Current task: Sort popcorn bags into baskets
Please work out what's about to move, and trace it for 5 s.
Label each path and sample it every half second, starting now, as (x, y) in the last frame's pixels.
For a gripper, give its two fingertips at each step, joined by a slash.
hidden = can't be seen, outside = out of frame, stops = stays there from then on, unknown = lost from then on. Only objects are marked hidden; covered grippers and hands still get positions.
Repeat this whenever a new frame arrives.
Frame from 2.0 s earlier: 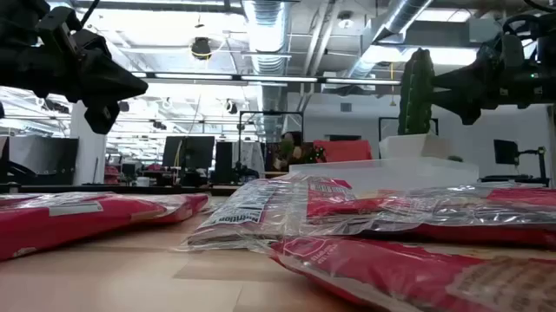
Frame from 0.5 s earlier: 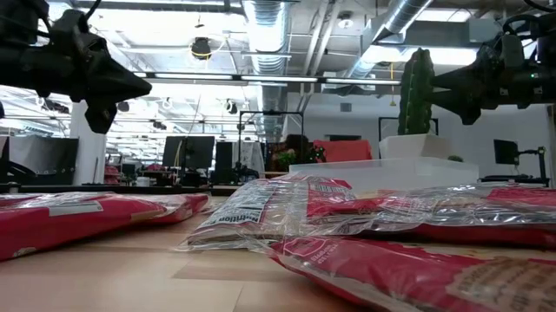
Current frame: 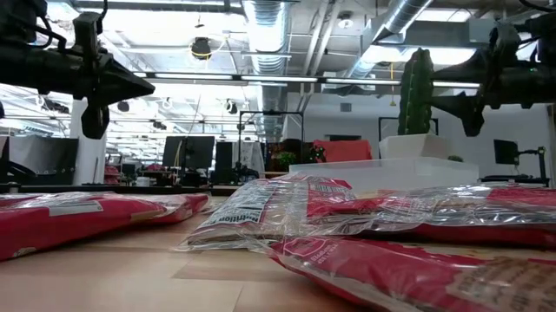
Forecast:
red popcorn bag: (460, 214) (460, 214) (460, 214) (460, 214) (460, 214) (460, 214) (459, 211) (457, 203) (434, 161) (387, 87) (383, 105)
robot's left gripper: (154, 88)/(154, 88) (153, 94)/(153, 94) (153, 88)/(153, 88) (152, 76)/(152, 76) (154, 69)/(153, 64) (154, 60)/(147, 29) (154, 72)/(149, 39) (154, 79)/(150, 46) (154, 80)/(151, 47) (154, 82)/(151, 50) (154, 90)/(153, 59)
robot's right gripper: (428, 77)/(423, 103) (426, 76)/(424, 107) (437, 35)/(428, 69) outside outside/(514, 31) outside/(488, 67) (544, 159)/(441, 172) (487, 242)/(461, 239) (440, 165)/(439, 165) (381, 80)/(380, 80) (389, 102)/(389, 101)

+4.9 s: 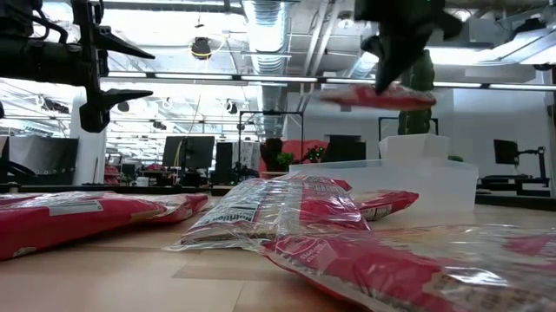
red popcorn bag: (380, 97) (396, 139) (414, 162) (439, 176) (433, 186) (429, 192) stops
red popcorn bag: (441, 270) (441, 270) (441, 270) (441, 270) (441, 270) (441, 270) (441, 270) (441, 270) (447, 270) (476, 262) (493, 241)
robot's left gripper: (154, 89)/(153, 57) (153, 97)/(154, 67) (152, 104)/(155, 75) (152, 105)/(155, 76) (152, 105)/(155, 76) (152, 100)/(154, 70) (151, 103)/(152, 72) (150, 104)/(151, 73) stops
robot's right gripper: (381, 92)/(381, 92) (399, 124)/(398, 124) (410, 147)/(407, 147) (426, 161)/(421, 161) (396, 118)/(381, 120) outside/(420, 24) (502, 63)/(509, 103) (544, 195)/outside outside outside (520, 188)/(520, 189)

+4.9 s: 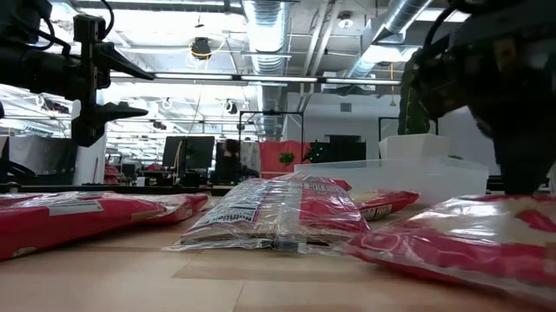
red popcorn bag: (491, 244) (502, 228) (502, 244) (509, 204) (509, 161) (462, 102) (372, 89) (353, 122) (349, 153) (351, 170) (352, 184)
robot's right gripper: (520, 200)/(520, 200) (527, 178)/(528, 179) (528, 175)/(534, 194) outside outside (456, 107)/(456, 107) (366, 87)/(366, 87) (364, 105)/(364, 105) (367, 145)/(367, 145) (362, 155)/(365, 156) (346, 110)/(357, 120)

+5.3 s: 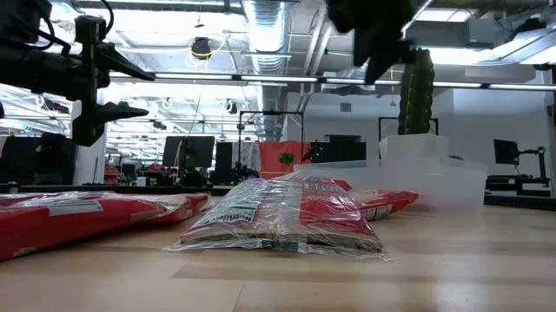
red popcorn bag: (427, 193) (427, 193) (427, 193) (427, 193) (427, 193) (427, 193) (427, 193) (425, 194) (415, 196) stops
red popcorn bag: (352, 184) (352, 184) (352, 184) (352, 184) (352, 184) (352, 184) (352, 184) (351, 189) (346, 195) stops
red popcorn bag with nutrition label: (277, 217) (277, 217) (269, 218) (258, 198) (273, 160) (316, 152) (359, 144) (354, 167) (349, 181) stops
robot's right gripper: (359, 69)/(371, 86) (329, 108)/(375, 137) (276, 209)/(339, 232) (306, 217)/(310, 219) (313, 99)/(314, 100) (379, 82)/(381, 83) (379, 130)/(382, 130) (364, 156)/(369, 157) (352, 169)/(369, 174) (344, 107)/(369, 121) (362, 118)/(386, 124)

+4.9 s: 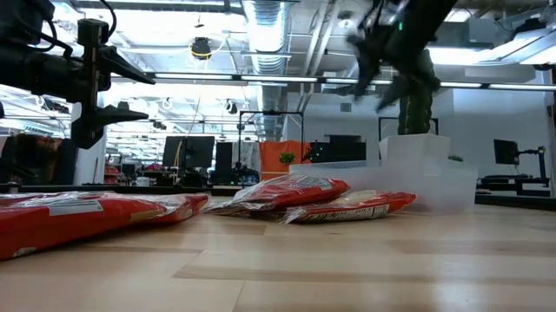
red popcorn bag: (283, 193) (283, 193) (283, 193) (283, 193) (283, 193) (283, 193) (268, 195) (253, 196) (262, 168) (272, 139) (308, 113)
red popcorn bag: (350, 206) (350, 206) (350, 206) (350, 206) (350, 206) (350, 206) (341, 206) (318, 204) (314, 204) (309, 204) (307, 204)
robot's left gripper: (150, 112)/(154, 81) (151, 112)/(154, 83) (151, 113)/(155, 83) (150, 111)/(153, 80) (169, 119)/(180, 92) (216, 154)/(227, 127) (245, 190)/(259, 163) (247, 199)/(262, 173) (247, 199)/(262, 172) (260, 161)/(271, 126) (293, 105)/(299, 71)
robot's right gripper: (354, 100)/(377, 111) (361, 168)/(379, 167) (358, 161)/(374, 162) (351, 62)/(361, 79) (391, 91)/(414, 111) (305, 128)/(349, 162) (279, 176)/(320, 205) (281, 186)/(300, 199) (287, 185)/(288, 186) (296, 142)/(296, 142) (343, 109)/(343, 109)

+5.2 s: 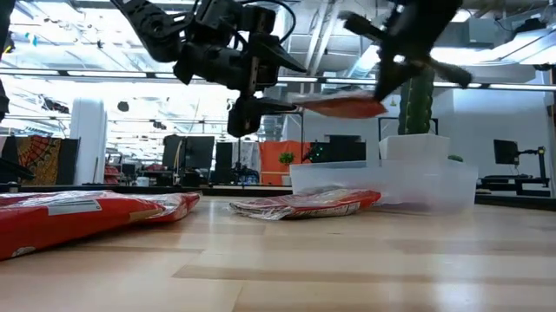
red popcorn bag: (337, 104) (407, 160) (407, 184) (406, 186) (405, 188) stops
red popcorn bag: (307, 204) (307, 204) (307, 204) (307, 204) (307, 204) (305, 204) (299, 204) (295, 204) (298, 189) (328, 122) (367, 108)
robot's left gripper: (299, 98)/(305, 64) (299, 95)/(305, 62) (298, 94)/(303, 60) (283, 125)/(292, 93) (280, 151)/(290, 121) (272, 203)/(286, 178) (269, 212)/(284, 187) (269, 213)/(284, 187) (247, 183)/(259, 153) (237, 78)/(242, 47) (222, 63)/(228, 34)
robot's right gripper: (373, 103)/(373, 103) (425, 138)/(425, 138) (425, 163)/(440, 166) (394, 111)/(430, 128) (366, 147)/(410, 183) (335, 172)/(372, 200) (322, 184)/(359, 211) (314, 201)/(337, 216) (322, 193)/(324, 195) (338, 92)/(340, 93) (377, 125)/(380, 126)

